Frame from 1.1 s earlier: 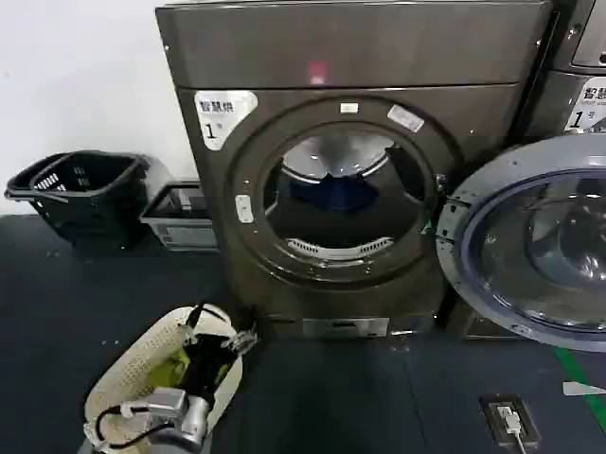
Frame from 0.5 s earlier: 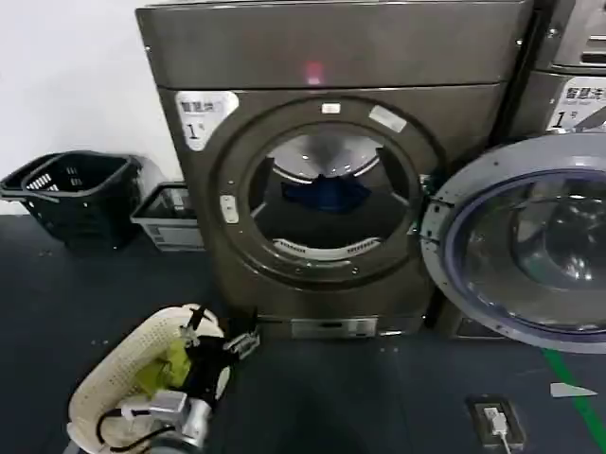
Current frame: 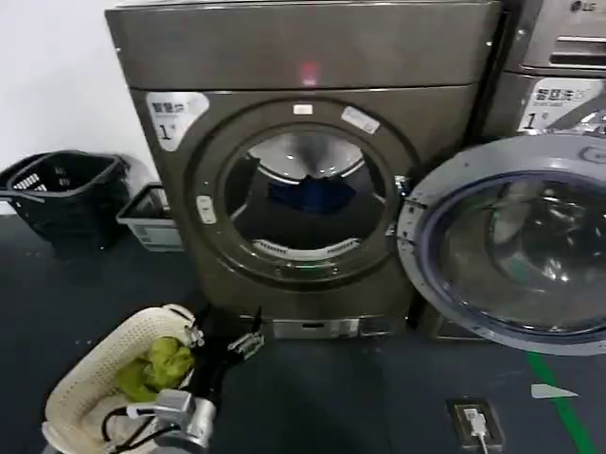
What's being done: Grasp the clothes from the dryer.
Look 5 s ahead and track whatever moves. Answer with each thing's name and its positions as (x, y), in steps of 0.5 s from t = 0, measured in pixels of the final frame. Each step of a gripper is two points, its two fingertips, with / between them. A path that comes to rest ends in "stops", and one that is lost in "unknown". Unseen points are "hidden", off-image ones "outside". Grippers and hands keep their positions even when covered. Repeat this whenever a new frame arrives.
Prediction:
dark blue garment: (312, 194) (296, 194) (284, 194) (278, 195) (278, 197) (278, 202) (278, 212) (276, 224) (271, 240) (265, 260) hidden

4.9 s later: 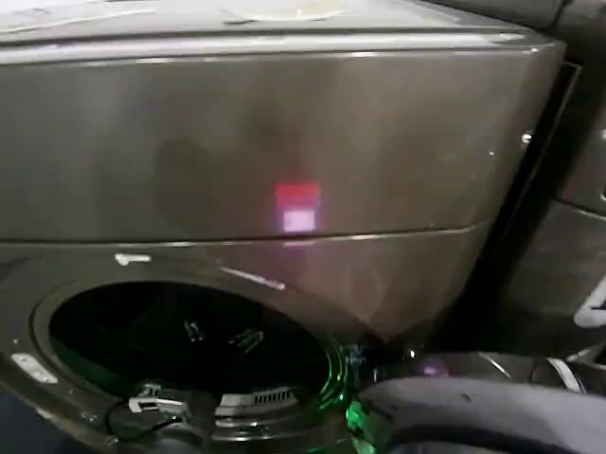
black two-finger gripper: (207, 296)/(259, 303) (207, 277)/(254, 282) (206, 257)/(249, 261) (207, 256)/(247, 260) (209, 260)/(246, 264) (210, 264)/(245, 268) (214, 266)/(240, 269) (219, 267)/(236, 269) (223, 267)/(231, 269) (221, 253)/(226, 254) (220, 238)/(225, 239)

